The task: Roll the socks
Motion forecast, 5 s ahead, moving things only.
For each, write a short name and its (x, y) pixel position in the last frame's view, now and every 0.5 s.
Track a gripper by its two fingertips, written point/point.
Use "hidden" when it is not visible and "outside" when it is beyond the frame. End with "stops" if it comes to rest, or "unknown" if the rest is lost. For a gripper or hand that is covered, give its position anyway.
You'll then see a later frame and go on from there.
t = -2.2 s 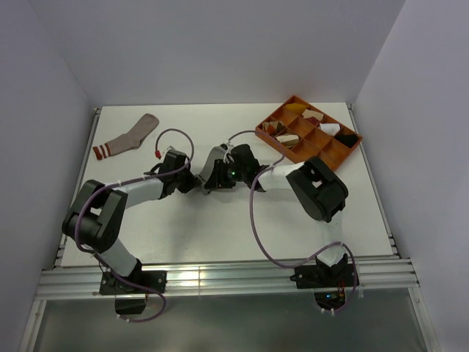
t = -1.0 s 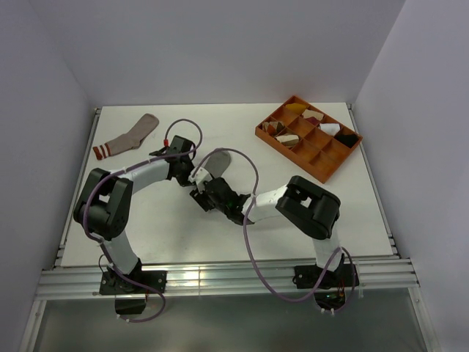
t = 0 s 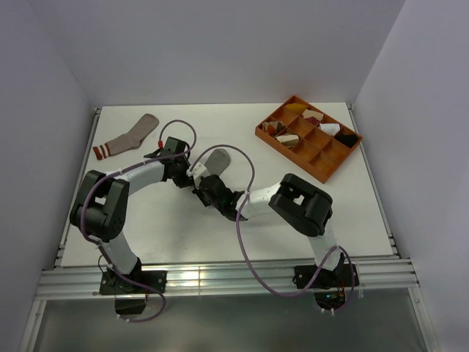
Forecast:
robot's left gripper: (192, 184)/(198, 181) (178, 181)/(190, 171) (183, 190)/(192, 181) (184, 189)/(193, 179) (186, 184)/(193, 175) (190, 180)/(190, 179) stops
robot's right gripper: (201, 190)/(201, 190) (200, 189)/(200, 189) (201, 189)/(201, 189) (201, 190)/(201, 190) (201, 190)/(201, 190) (201, 190)/(201, 190) (207, 189)/(213, 186) (195, 191)/(203, 182) (194, 195)/(201, 186) (192, 195)/(199, 186) (204, 183)/(212, 176)

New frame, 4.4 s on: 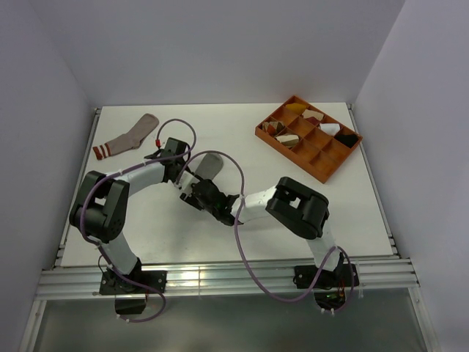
grey sock with black stripes: (206, 172) (205, 173) (204, 175) (204, 177) (202, 182) (202, 182) (202, 183) (200, 182) stops
robot's left gripper: (191, 181)/(191, 181) (191, 181)/(192, 181) (192, 182)/(192, 181) (192, 183)/(193, 183) (190, 191)/(191, 191) (190, 194)/(190, 194) (189, 193)/(190, 193) (186, 193)/(187, 193) stops
robot's right gripper: (192, 195)/(199, 186) (202, 188)/(210, 181) (200, 175)/(206, 171) (201, 177)/(204, 176) (199, 179)/(203, 178) (199, 179)/(203, 178) (200, 179)/(204, 178) (200, 178)/(204, 178) (203, 182)/(207, 180) (205, 189)/(214, 182) (187, 204)/(194, 193)

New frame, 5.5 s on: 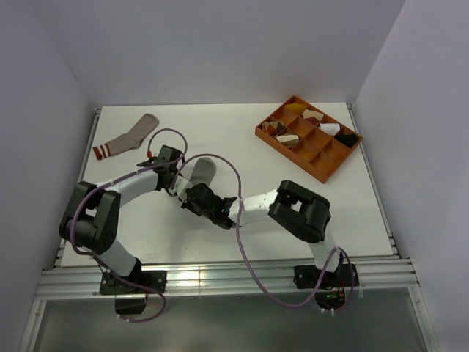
robot's left gripper: (185, 191)/(186, 191) (166, 192)/(182, 179) (169, 205)/(182, 192) (175, 200)/(185, 186) (179, 194)/(186, 184) (185, 188)/(185, 187) (183, 187)/(183, 187) (186, 187)/(186, 187) (186, 187)/(187, 187) (181, 188)/(192, 184) (164, 187)/(178, 176)
robot's right gripper: (191, 199)/(192, 198) (192, 194)/(192, 194) (191, 194)/(191, 194) (193, 194)/(193, 194) (193, 194)/(193, 194) (195, 193)/(196, 192) (203, 190)/(212, 182) (187, 201)/(195, 187) (186, 204)/(192, 192) (190, 197)/(190, 197) (190, 194)/(190, 194)

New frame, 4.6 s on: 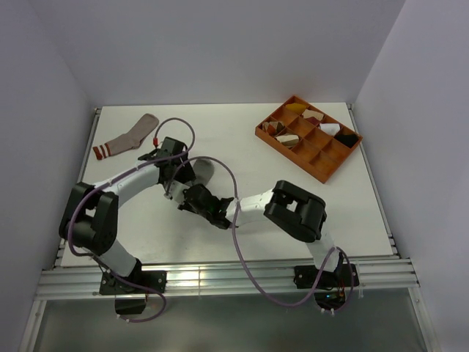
robot's left gripper: (177, 186)/(193, 179) (164, 194)/(177, 182) (172, 192)/(184, 181) (179, 175)/(187, 170) (187, 173)/(188, 172) (193, 174)/(193, 174) (193, 173)/(193, 173) (194, 174)/(194, 174) (192, 173)/(198, 171) (167, 165)/(182, 152) (175, 202)/(186, 188)
robot's right gripper: (190, 196)/(190, 196) (191, 193)/(191, 193) (192, 193)/(192, 193) (192, 195)/(192, 195) (192, 195)/(192, 195) (194, 194)/(194, 194) (198, 192)/(198, 192) (199, 191)/(199, 191) (198, 196)/(198, 196) (195, 195)/(195, 195) (194, 193)/(194, 193)

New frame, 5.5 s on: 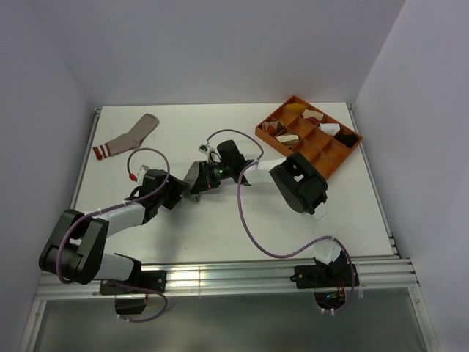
robot's left gripper: (180, 197)/(188, 184) (185, 187)/(185, 187) (183, 183)/(183, 183) (183, 183)/(184, 183) (184, 183)/(184, 183) (181, 185)/(186, 181) (166, 187)/(179, 173) (172, 189)/(182, 175) (179, 187)/(188, 175) (182, 183)/(184, 181) (183, 184)/(185, 182)
robot's right gripper: (192, 192)/(192, 192) (192, 191)/(193, 191) (199, 187)/(208, 180) (184, 200)/(193, 187) (183, 202)/(190, 189) (187, 194)/(187, 194) (190, 190)/(190, 190) (191, 191)/(191, 191) (189, 191)/(189, 191) (188, 195)/(190, 191) (199, 161)/(205, 159)

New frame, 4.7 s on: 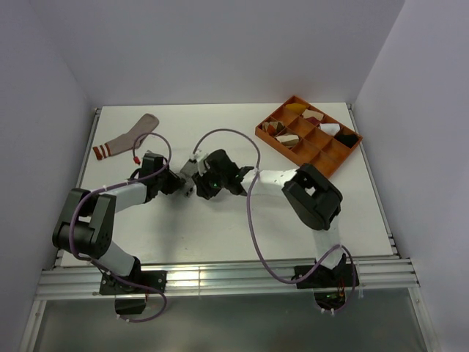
robot's right gripper: (198, 194)/(202, 189) (199, 162)/(206, 160) (202, 171)/(207, 170) (212, 179)/(212, 179) (210, 182)/(210, 182) (209, 185)/(214, 185) (193, 181)/(202, 179) (185, 193)/(195, 189) (177, 186)/(189, 181) (178, 187)/(189, 183) (184, 185)/(184, 185)

